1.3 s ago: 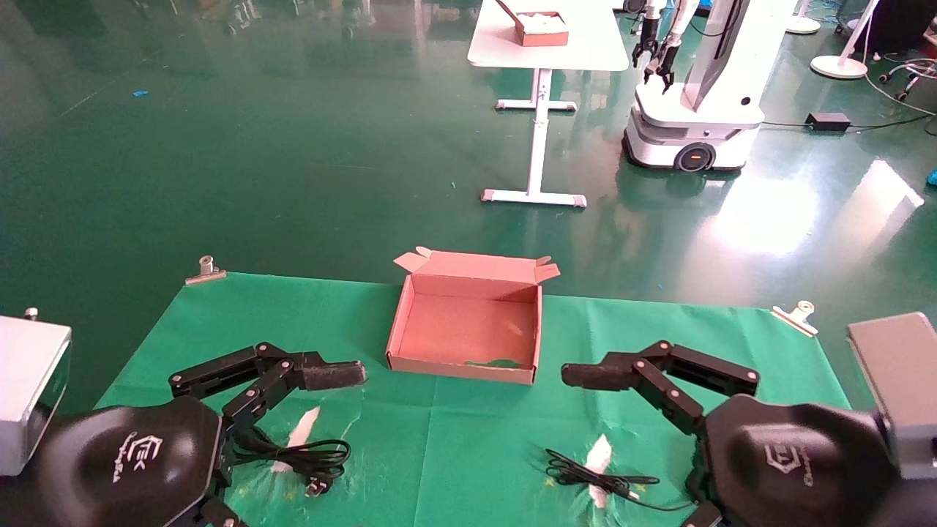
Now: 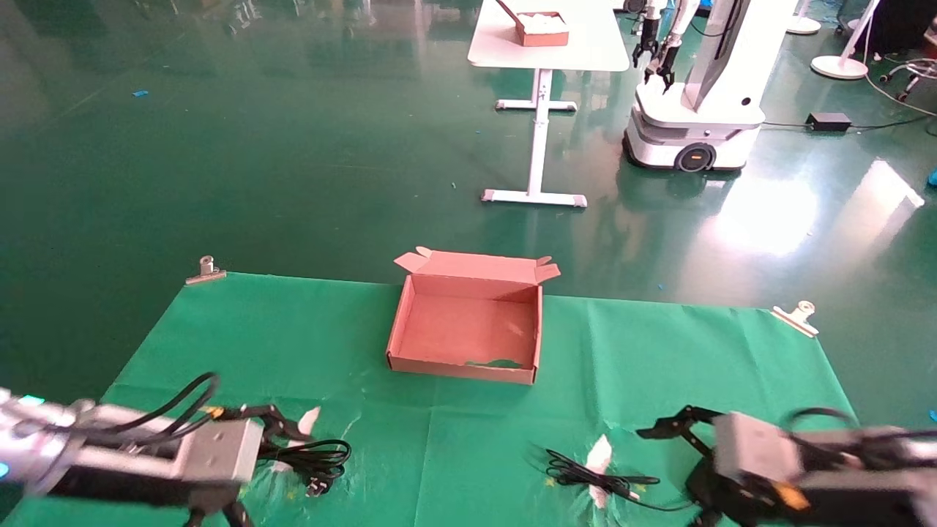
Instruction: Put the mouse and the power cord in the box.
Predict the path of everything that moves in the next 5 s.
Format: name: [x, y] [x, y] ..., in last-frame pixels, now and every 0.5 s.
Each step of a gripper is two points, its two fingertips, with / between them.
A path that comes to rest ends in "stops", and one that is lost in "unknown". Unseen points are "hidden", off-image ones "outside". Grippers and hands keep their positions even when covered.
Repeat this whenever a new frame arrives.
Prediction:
black coiled power cord: [297, 460] [297, 460] [297, 460] [298, 460] [300, 461] [329, 338] [358, 216] [377, 161] [388, 209] [407, 255] [443, 273]
black wired mouse: [653, 485] [653, 485] [653, 485] [652, 484] [650, 482] [603, 393] [555, 304] [514, 278] [495, 323] stops
robot's left gripper: [306, 500]/[317, 428] [275, 473]/[288, 414] [263, 485]/[280, 427] [266, 481]/[280, 430] [274, 470]/[282, 440] [278, 457]/[281, 446] [332, 326]/[331, 319] [384, 172]/[379, 166] [376, 222]/[372, 216] [394, 265]/[391, 258] [447, 284]/[446, 277]
robot's right gripper: [625, 491]/[630, 420] [622, 480]/[623, 420] [620, 491]/[618, 431] [617, 486]/[616, 435] [613, 475]/[612, 445] [611, 454]/[611, 445] [617, 318]/[618, 314] [519, 246]/[520, 242] [502, 298]/[504, 295] [511, 245]/[515, 236] [582, 149]/[598, 116]

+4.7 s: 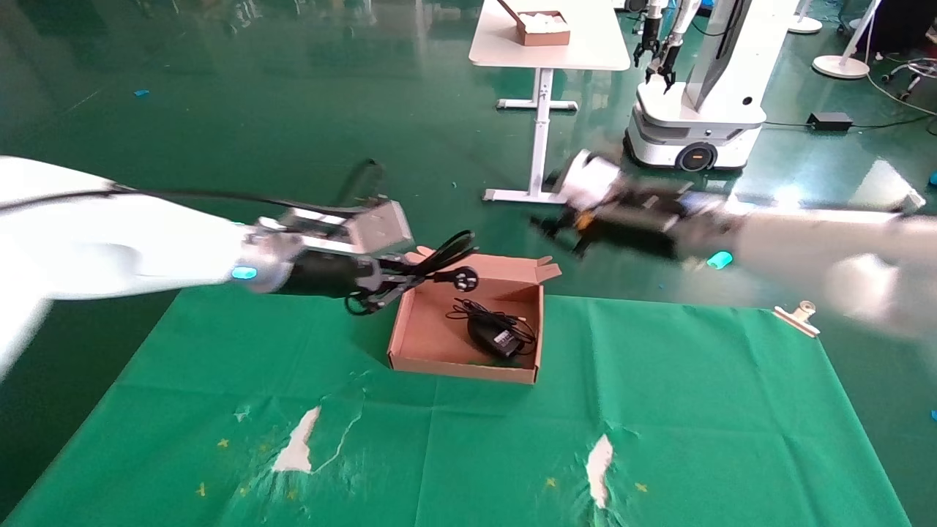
black coiled power cord: [414, 274] [462, 273] [470, 299] [469, 332] [468, 346] stops
robot's left gripper: [412, 276]/[410, 269] [463, 286]/[462, 278] [469, 284]/[468, 274] [476, 315]/[467, 289] [465, 345]/[444, 295] [428, 387]/[406, 314] [368, 491]/[362, 374] outside/[347, 405] outside/[351, 395] stops
robot's right gripper: [536, 202]/[543, 187] [599, 142]/[622, 94] [602, 156]/[633, 87] [604, 181]/[640, 109] [600, 230]/[635, 156] [589, 316]/[615, 232] [574, 466]/[585, 349] [571, 526]/[576, 392] [572, 507]/[579, 380] stops

